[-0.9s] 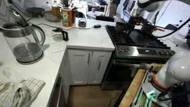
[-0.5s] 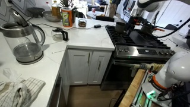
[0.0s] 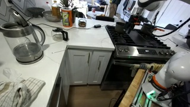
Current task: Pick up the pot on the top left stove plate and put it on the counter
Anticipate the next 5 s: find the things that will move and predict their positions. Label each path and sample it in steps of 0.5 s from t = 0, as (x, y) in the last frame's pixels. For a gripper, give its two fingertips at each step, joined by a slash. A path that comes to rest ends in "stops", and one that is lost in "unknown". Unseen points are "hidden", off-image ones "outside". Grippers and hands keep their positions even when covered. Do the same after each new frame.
dark saucepan with orange handle: (122, 27) (122, 27) (122, 27) (122, 27) (122, 27) (122, 27) (122, 27) (122, 27) (123, 27) (122, 27) (118, 27)
gripper: (128, 34)/(124, 34) (131, 24)/(127, 25) (134, 18)/(130, 20) (134, 18)/(130, 20) (132, 20)/(129, 21) (130, 22)/(128, 24) (127, 26)/(126, 27) (125, 28)/(124, 29) (124, 28)/(123, 29) (122, 27)/(122, 27) (118, 26)/(118, 26)

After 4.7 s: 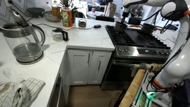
dark saucepan with orange handle: (121, 27) (116, 26) (110, 26) (105, 25) (106, 25) (96, 30) (90, 31) (87, 32) (85, 32) stops
gripper: (121, 27)/(121, 27) (117, 25)/(117, 25) (113, 26)/(114, 26) (109, 27)/(109, 27) (109, 27)/(109, 27) (101, 31)/(101, 31) (94, 32)/(94, 32) (92, 32)/(93, 33) (91, 32)/(92, 32) (87, 23)/(92, 27) (88, 17)/(93, 23)

